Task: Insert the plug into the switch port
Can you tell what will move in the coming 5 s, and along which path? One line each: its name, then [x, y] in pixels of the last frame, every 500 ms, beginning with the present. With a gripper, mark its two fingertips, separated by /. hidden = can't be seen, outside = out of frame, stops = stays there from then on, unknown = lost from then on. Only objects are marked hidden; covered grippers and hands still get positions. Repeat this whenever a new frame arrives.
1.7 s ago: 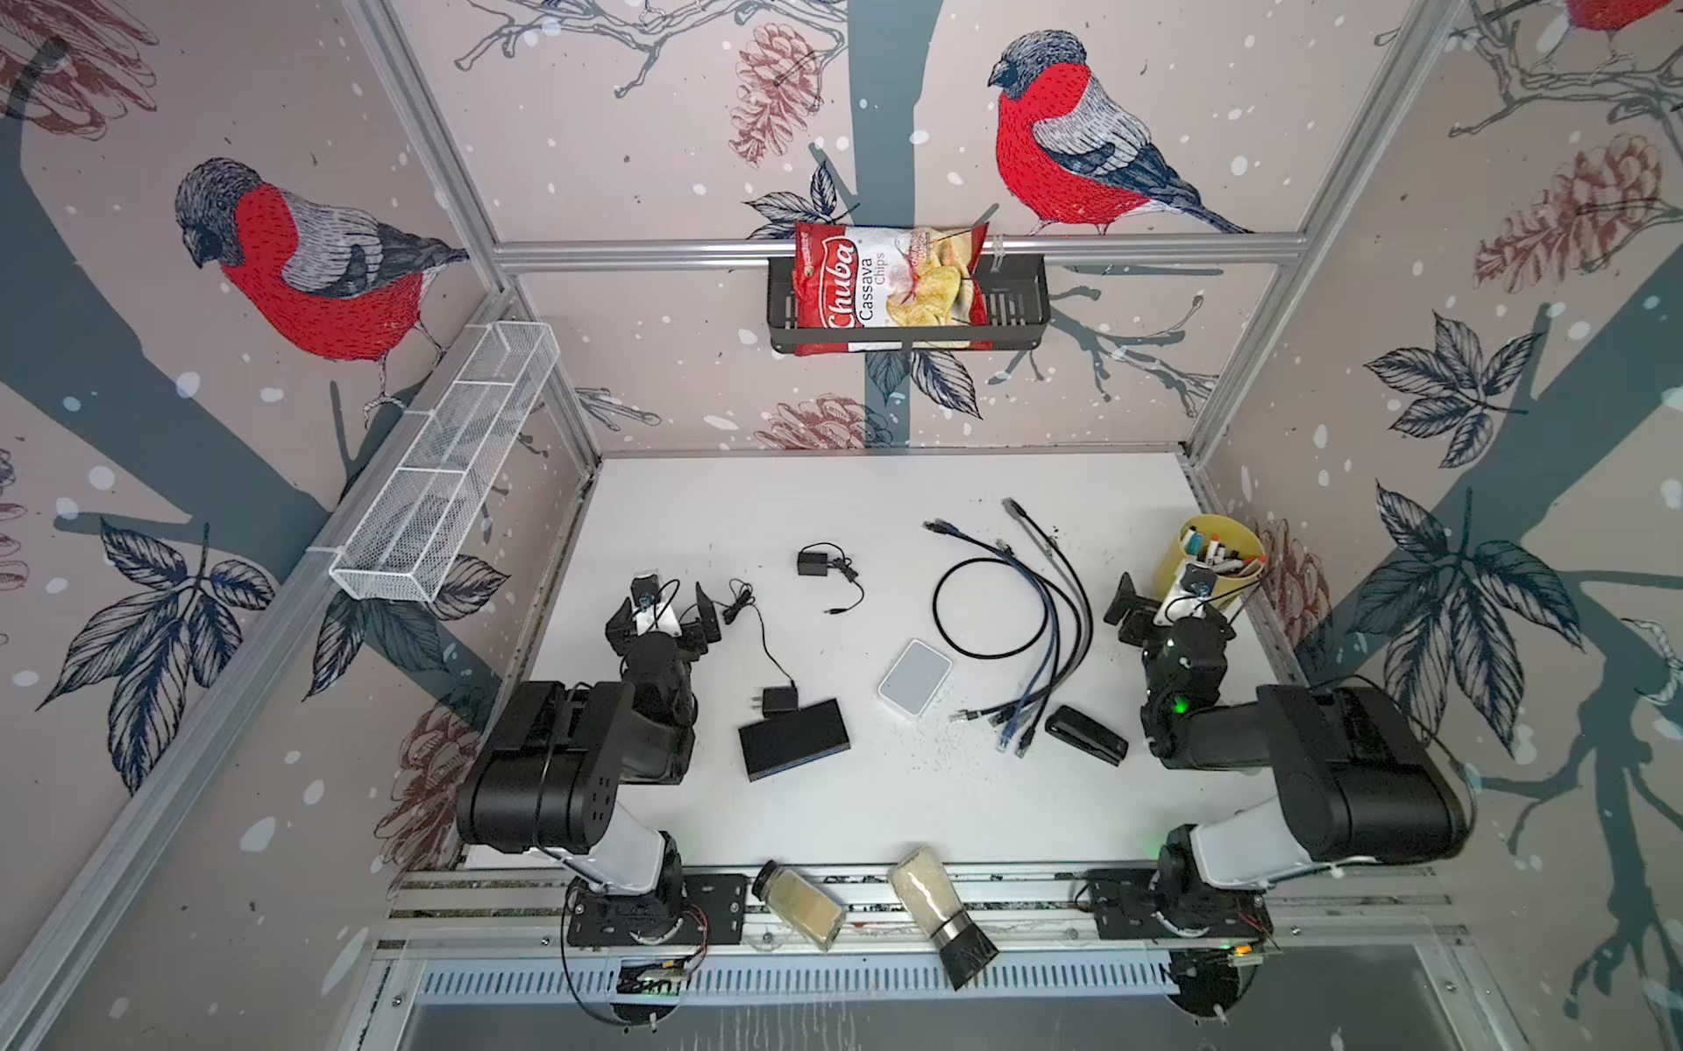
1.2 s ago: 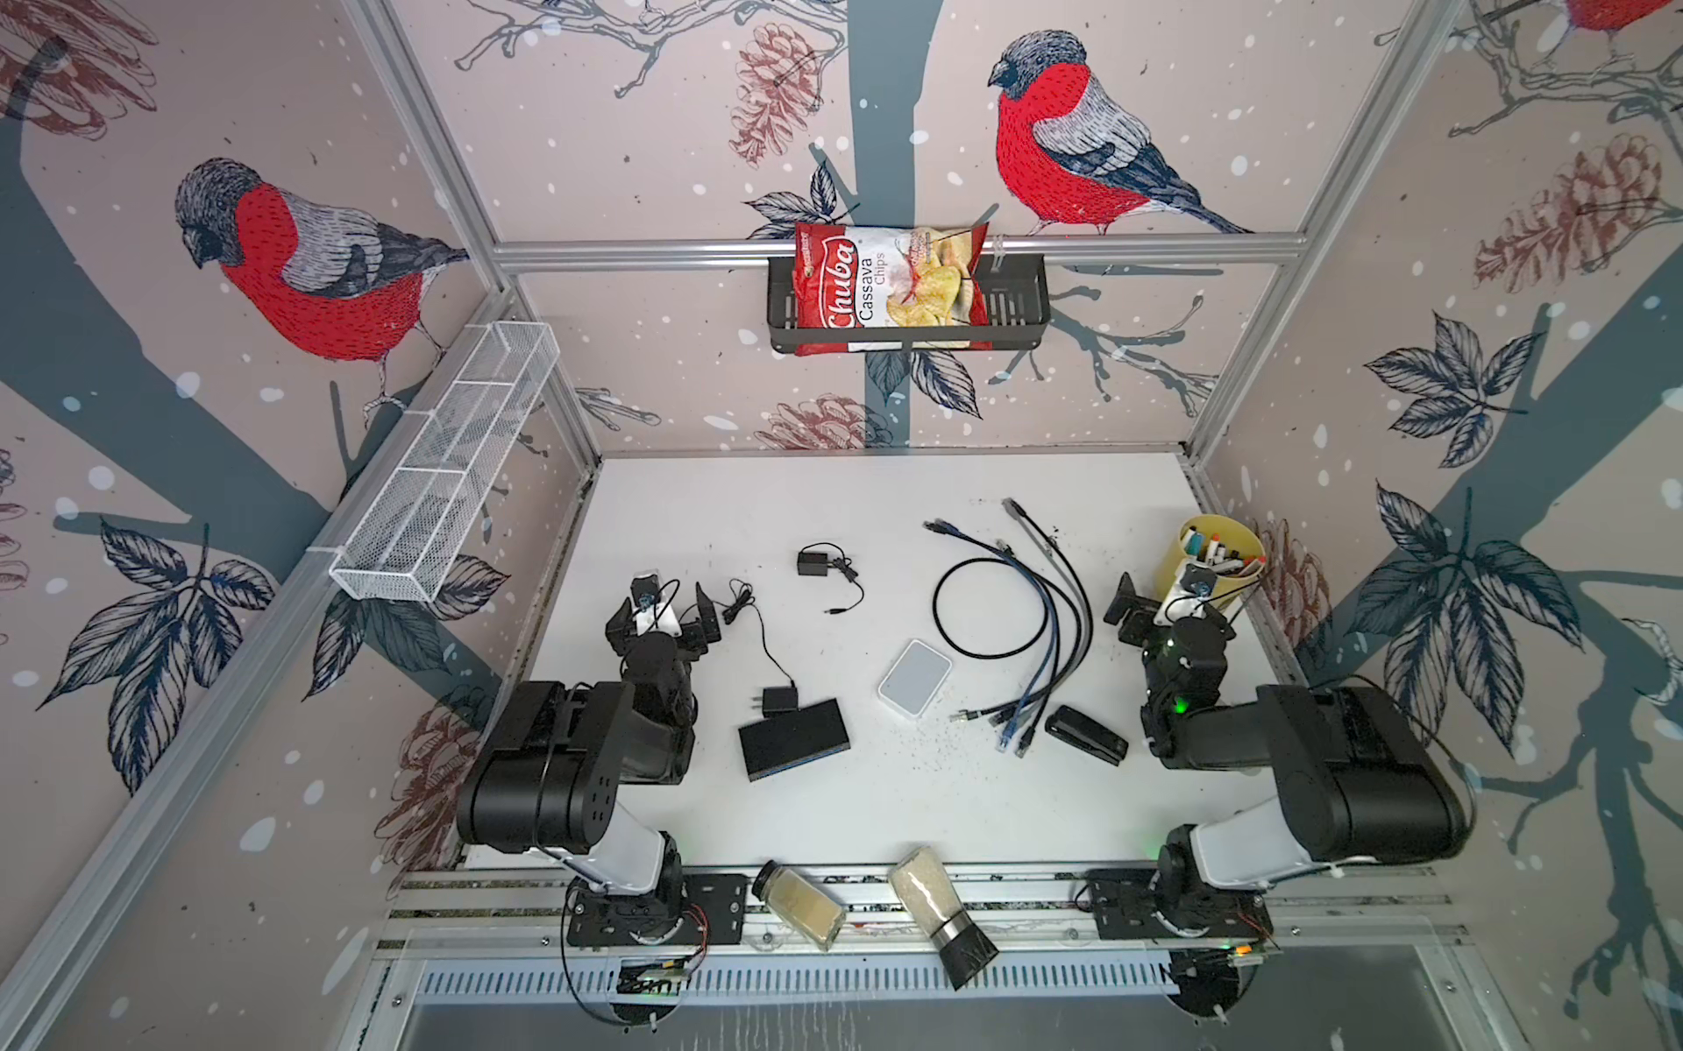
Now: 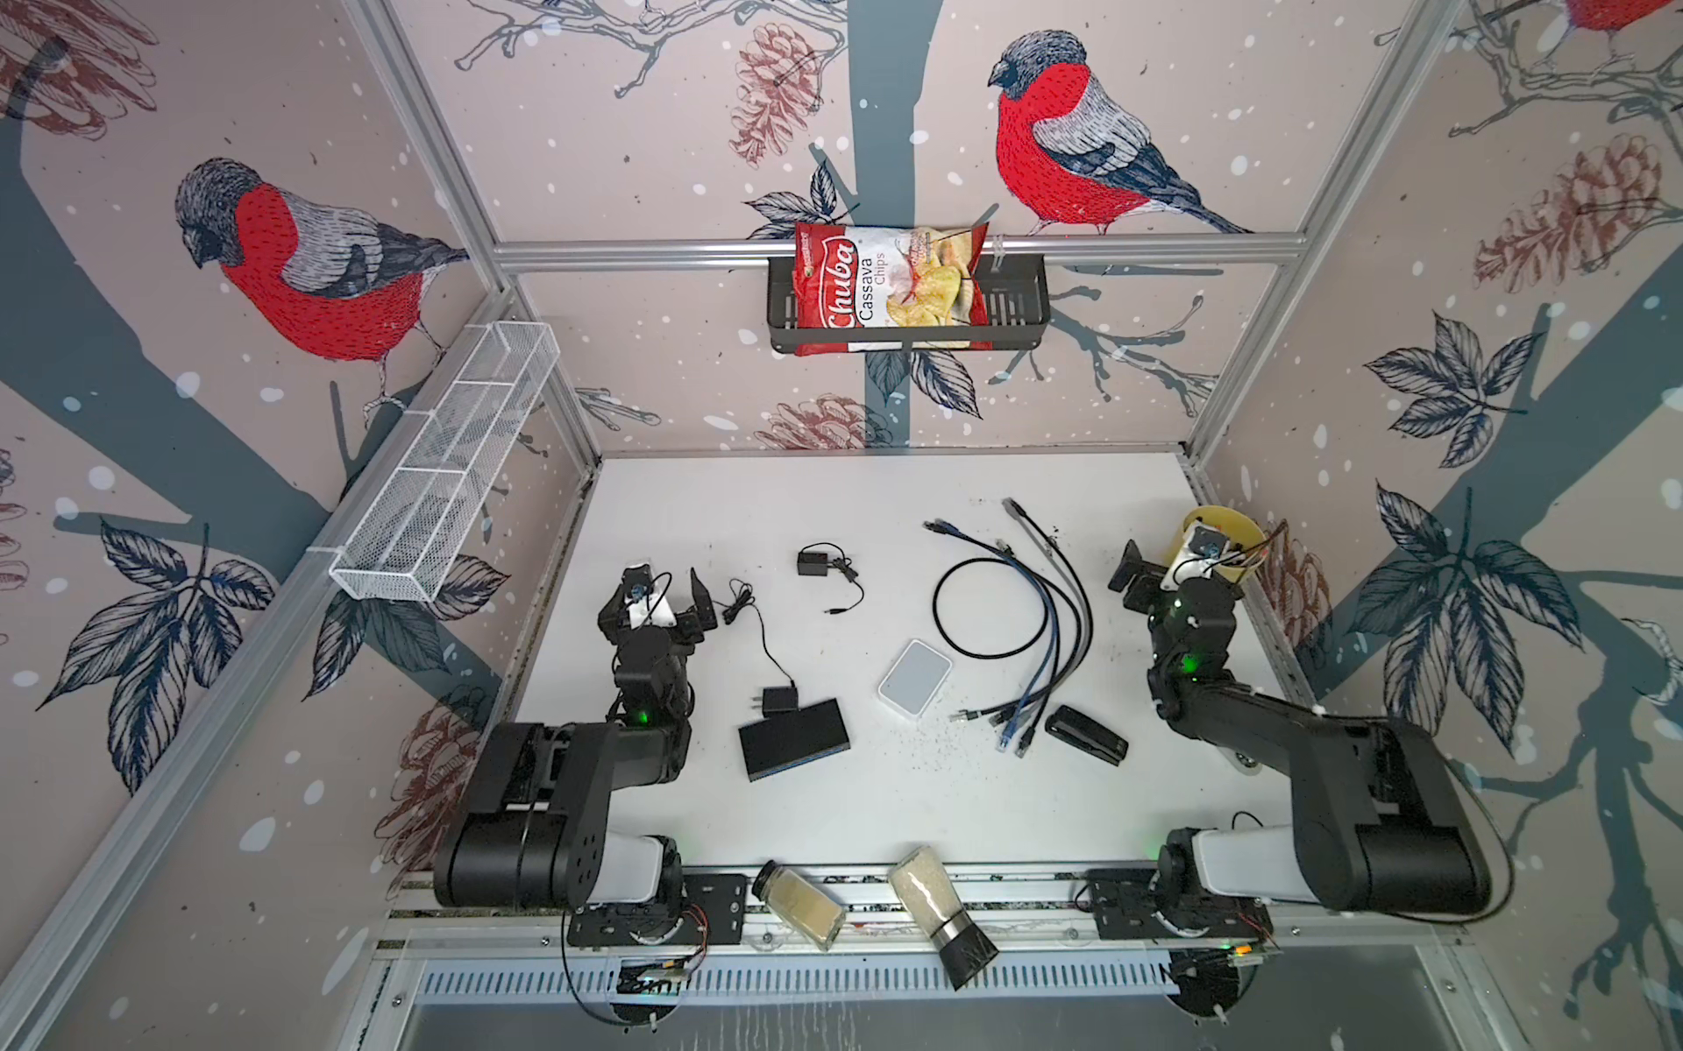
robot's left gripper: [623, 587]/[689, 572] [616, 567]/[682, 541] [676, 605]/[737, 584] [728, 617]/[785, 603] [778, 606]/[836, 608] [815, 605]/[858, 617] [826, 602]/[855, 612] [820, 603]/[839, 610] [826, 612]/[837, 616] [835, 613]/[837, 613] [858, 620]/[860, 620]
robot's right gripper: [1133, 545]/[1198, 564] [1113, 526]/[1172, 551] [1053, 535]/[1112, 550] [992, 571]/[1043, 578] [972, 573]/[1017, 579] [972, 567]/[1018, 571] [977, 568]/[1022, 572] [974, 572]/[1018, 576] [974, 572]/[1018, 576] [972, 574]/[1015, 578] [954, 579]/[992, 585]

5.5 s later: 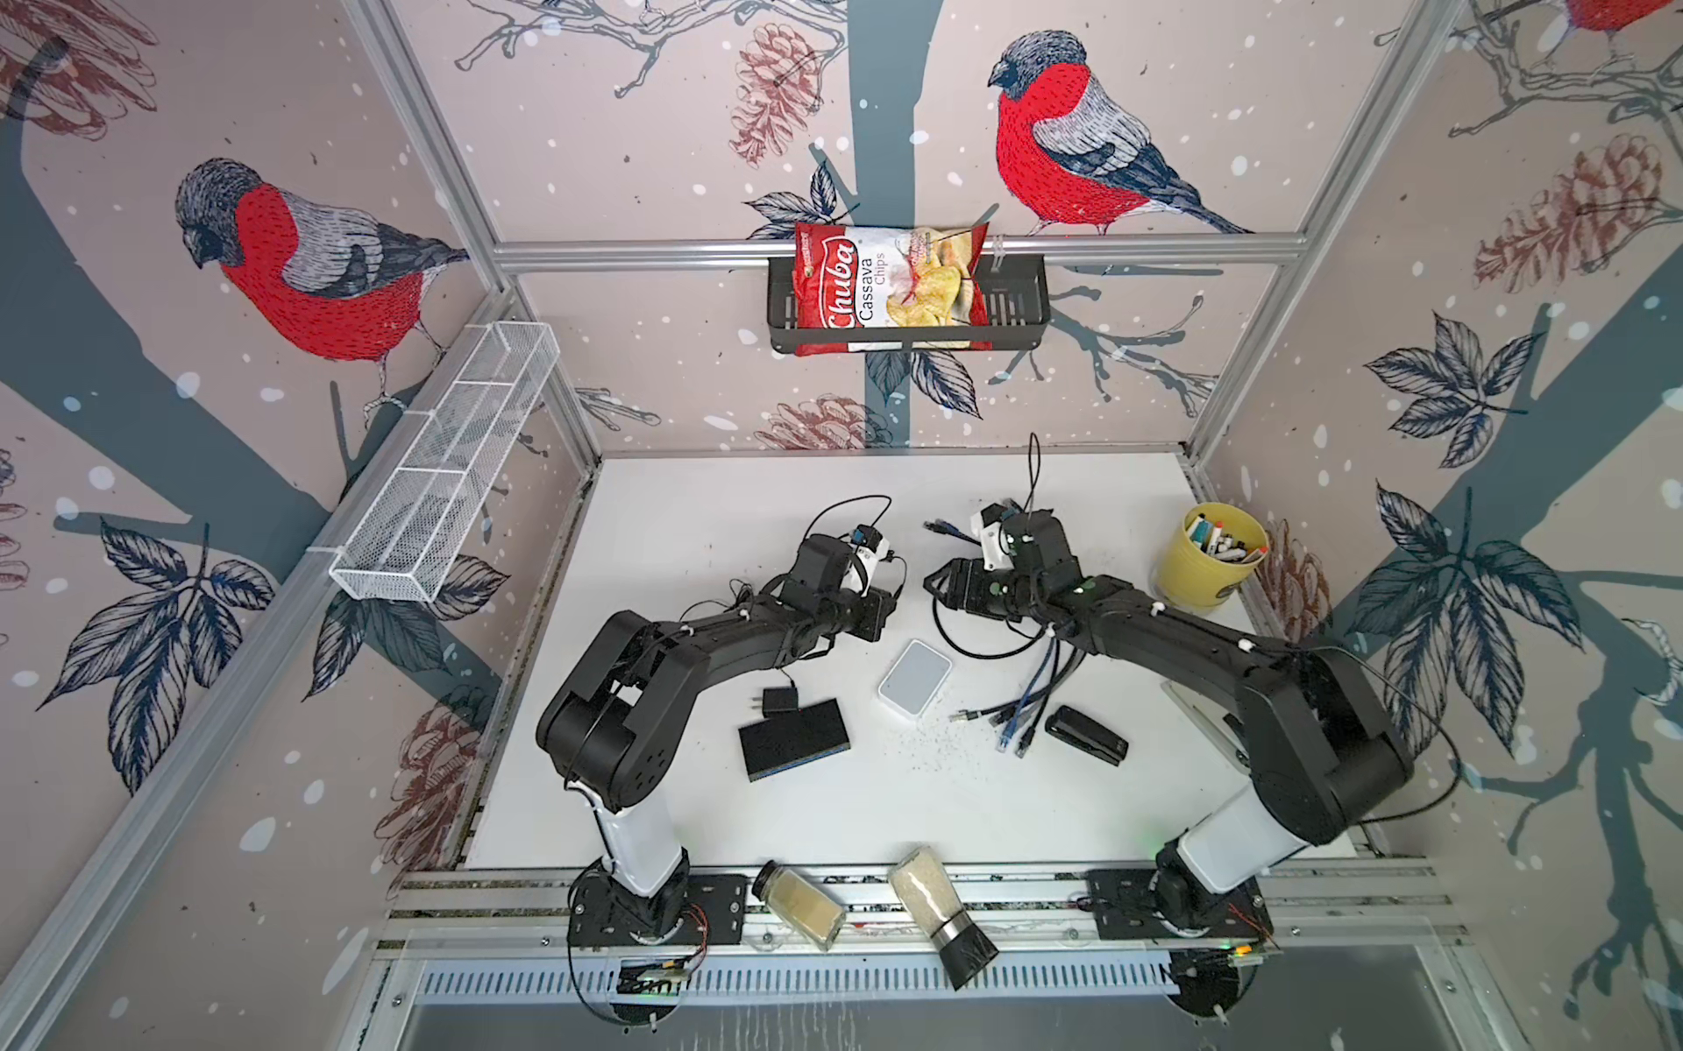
robot's left gripper: [893, 604]/[895, 604] [898, 609]/[900, 610] [901, 606]/[903, 607] [901, 603]/[903, 604] [869, 594]/[909, 611] [854, 609]/[907, 637] [884, 657]/[939, 689] [887, 664]/[940, 694] [890, 667]/[932, 692] [882, 670]/[922, 693] [869, 639]/[912, 660]
robot's right gripper: [926, 582]/[953, 589] [908, 583]/[924, 590] [900, 591]/[909, 595] [898, 587]/[902, 589] [901, 585]/[903, 587] [922, 584]/[924, 585] [956, 585]/[958, 586] [964, 593]/[967, 594] [969, 592]/[972, 593] [964, 588]/[966, 589] [955, 571]/[956, 572]

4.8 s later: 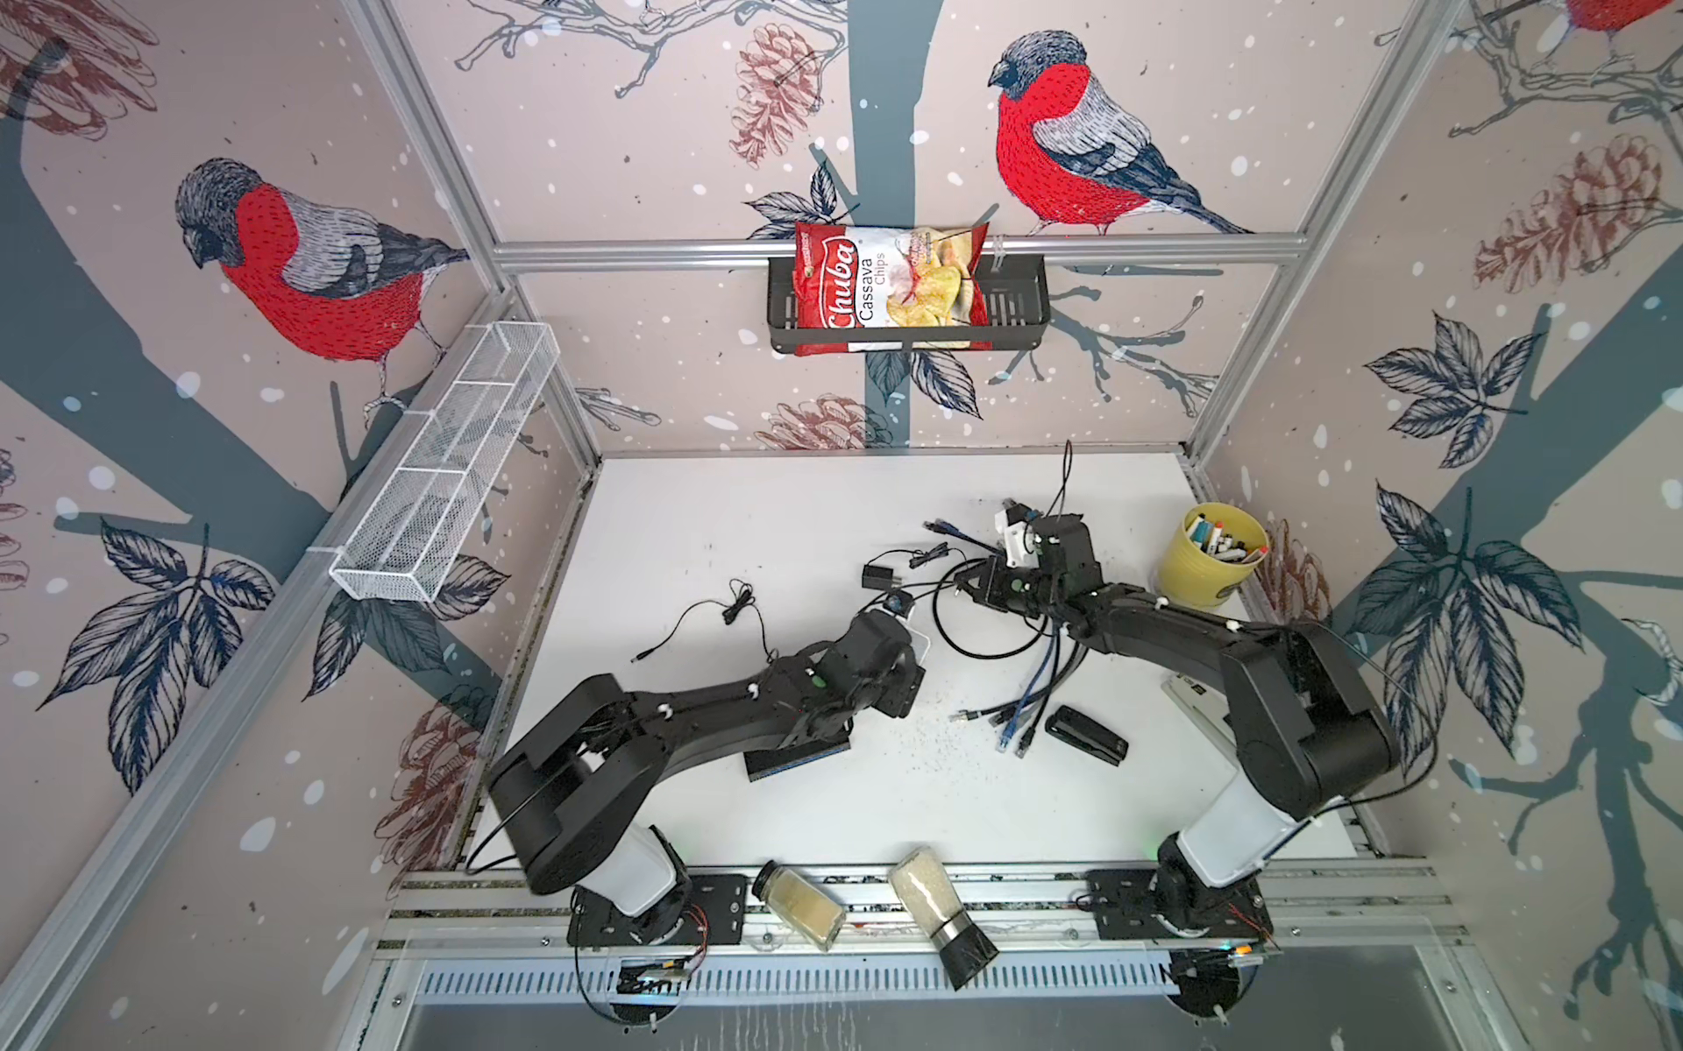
black power adapter with cord and plug: [897, 568] [897, 562] [891, 569] [878, 586] [870, 603] [870, 626] stops
small white network switch: [897, 665] [881, 649] [861, 658] [865, 670] [867, 668] [855, 659] [823, 652] [802, 652] [782, 652] stops
robot's left gripper: [875, 652]/[917, 673] [860, 633]/[903, 655] [839, 649]/[880, 678] [847, 653]/[887, 687] [849, 651]/[888, 685] [839, 644]/[880, 676] [801, 637]/[847, 658] [781, 642]/[829, 659] [758, 641]/[807, 653] stops
robot's right gripper: [957, 578]/[959, 579] [946, 564]/[949, 565] [918, 566]/[922, 566] [895, 593]/[899, 591] [883, 609]/[887, 606] [897, 603]/[913, 594] [921, 656]/[933, 631] [920, 684]/[918, 661] [901, 701]/[896, 682] [894, 712]/[888, 693] [889, 702]/[888, 699]

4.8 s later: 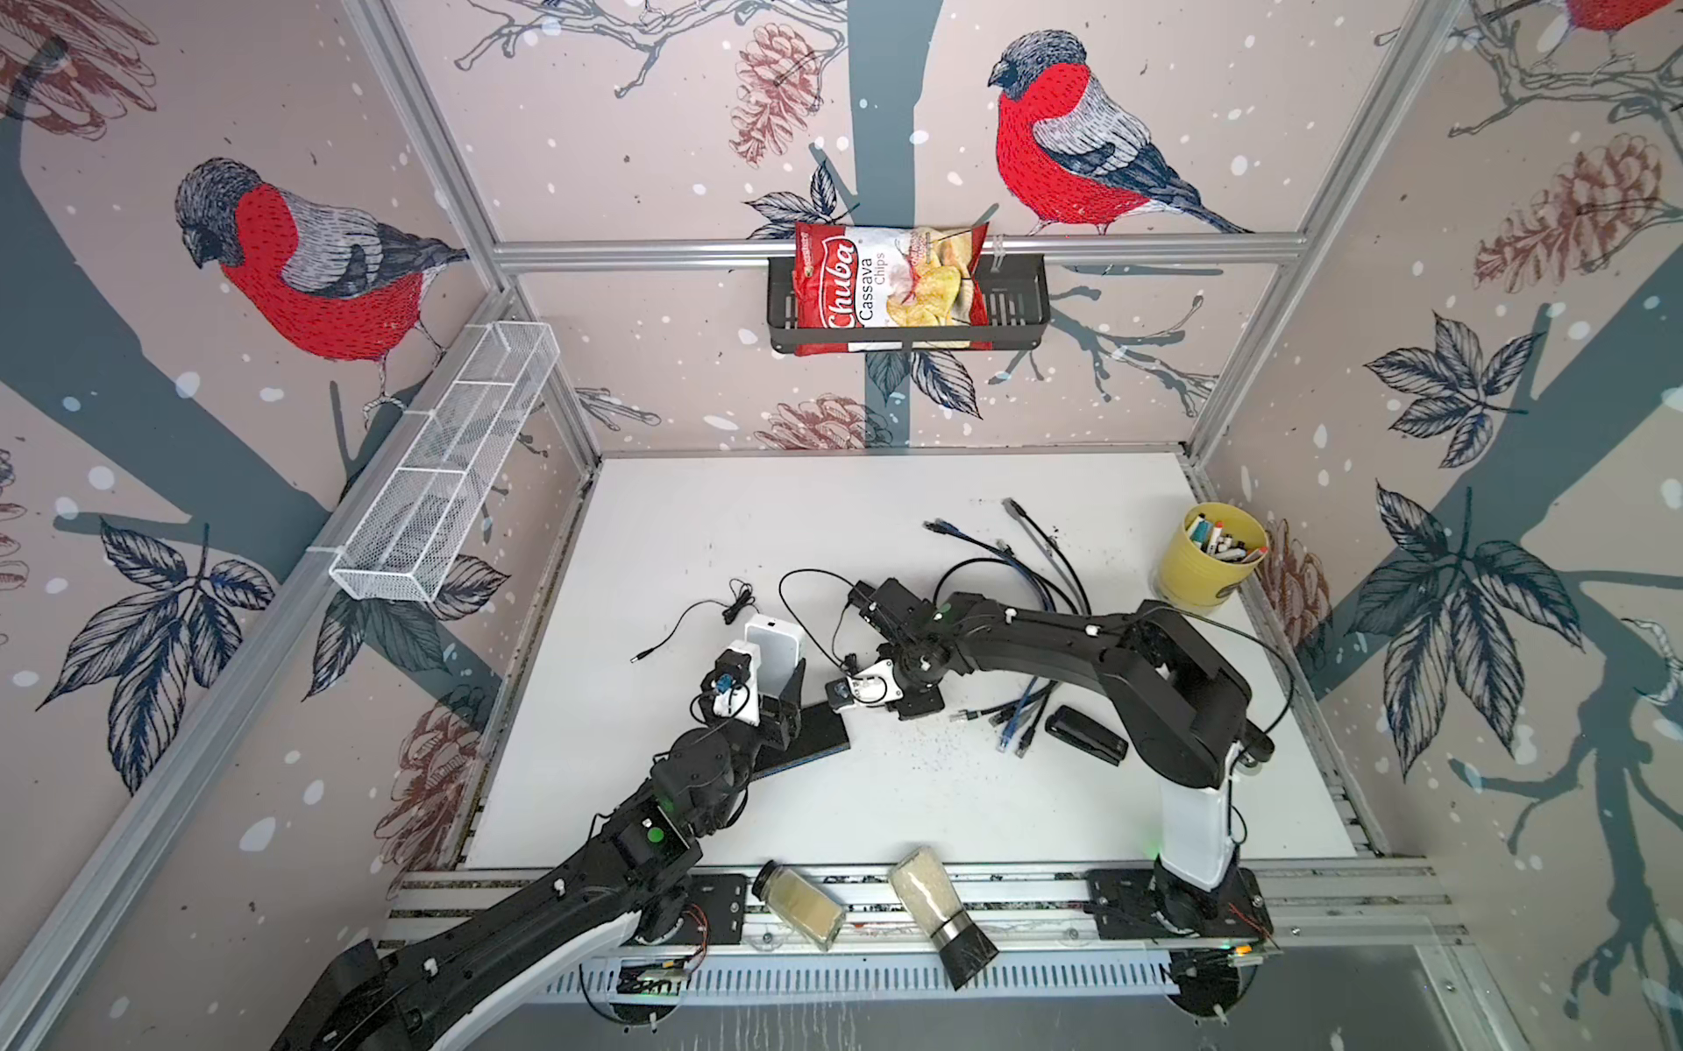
black power adapter with cord and plug: [860, 638] [860, 622] [860, 605] [873, 588] [878, 653] [873, 658] stops
small white network switch: [773, 654] [778, 654] [797, 660] [821, 662] [837, 657] stops
robot's left gripper: [750, 647]/[799, 660] [754, 648]/[803, 662] [770, 650]/[818, 668] [802, 649]/[845, 677] [820, 644]/[861, 676] stops
robot's right gripper: [891, 708]/[887, 695] [891, 692]/[890, 690] [870, 624]/[871, 623] [873, 585]/[874, 584] [876, 590]/[876, 590] [870, 600]/[871, 600] [865, 601]/[865, 600] [858, 599]/[858, 599] [857, 608]/[857, 607] [854, 603]/[855, 602] [859, 620]/[860, 619]

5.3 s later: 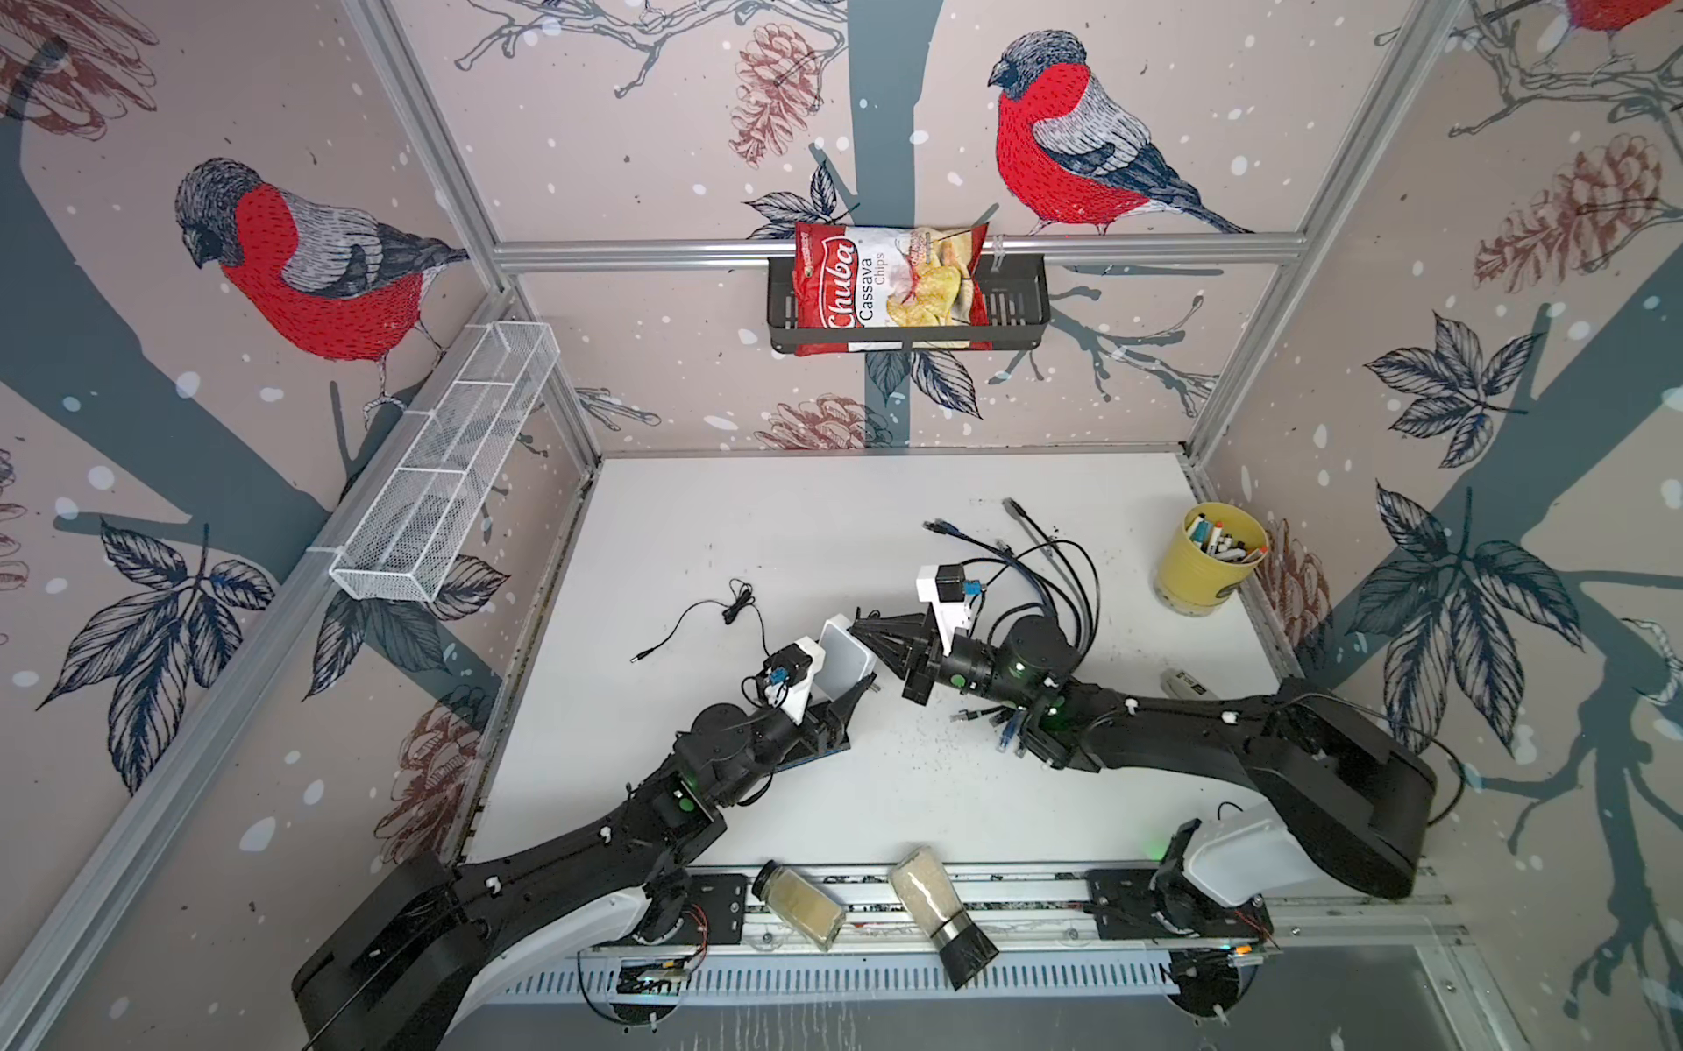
black power adapter with cord and plug: [863, 665] [878, 652] [900, 637] [902, 662] [904, 650] [920, 621] [936, 617] stops
small white network switch: [841, 657] [844, 654] [843, 650] [839, 644] [844, 642] [867, 625] [879, 626] stops
robot's left gripper: [827, 642]/[867, 675] [826, 635]/[867, 669] [827, 635]/[868, 669] [820, 629]/[863, 662] [824, 628]/[866, 660] [845, 615]/[887, 641] [855, 611]/[897, 629] [855, 629]/[895, 645] [848, 634]/[888, 649] [848, 629]/[892, 645] [840, 610]/[885, 626]
robot's right gripper: [854, 628]/[855, 627] [882, 583]/[882, 582] [887, 588]/[888, 588] [896, 687]/[896, 686] [911, 672]/[911, 672] [956, 602]/[957, 602] [983, 554]/[984, 554] [984, 561]/[985, 561] [981, 570]/[982, 570] stops

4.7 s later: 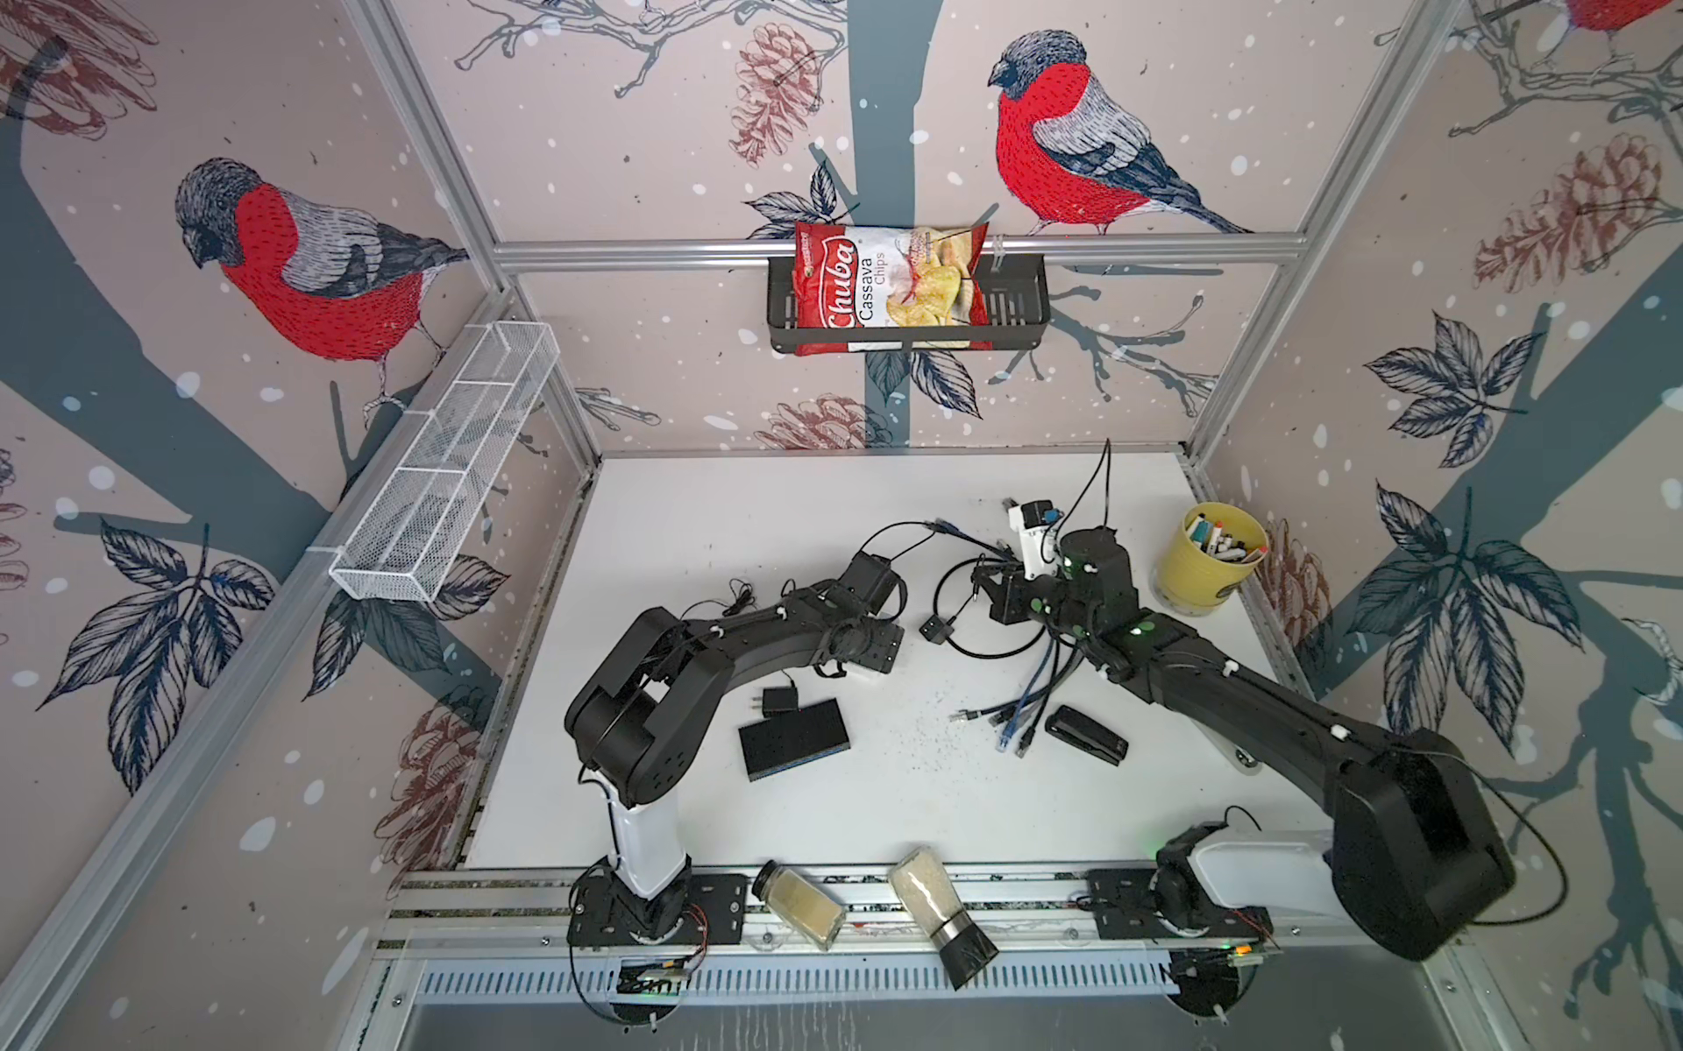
small white network switch: [870, 641] [882, 634] [893, 626] [902, 620] [902, 619] [902, 617] [902, 616] [896, 615] [884, 622] [870, 634] [865, 645]
robot's left gripper: [845, 630]/[889, 646] [866, 615]/[905, 634] [919, 617]/[943, 638] [924, 603]/[945, 620] [929, 598]/[946, 611] [934, 601]/[937, 602] [935, 601]/[937, 602] [934, 602]/[936, 604] [859, 585]/[916, 613] [811, 587]/[874, 595] [837, 608]/[893, 619]
robot's right gripper: [977, 571]/[977, 571] [963, 571]/[964, 571] [944, 574]/[945, 574] [937, 577]/[937, 577] [935, 579]/[936, 579] [934, 578]/[935, 578] [928, 582]/[935, 579] [930, 583]/[932, 582] [942, 576]/[944, 576] [948, 570]/[951, 570] [959, 569]/[961, 569]

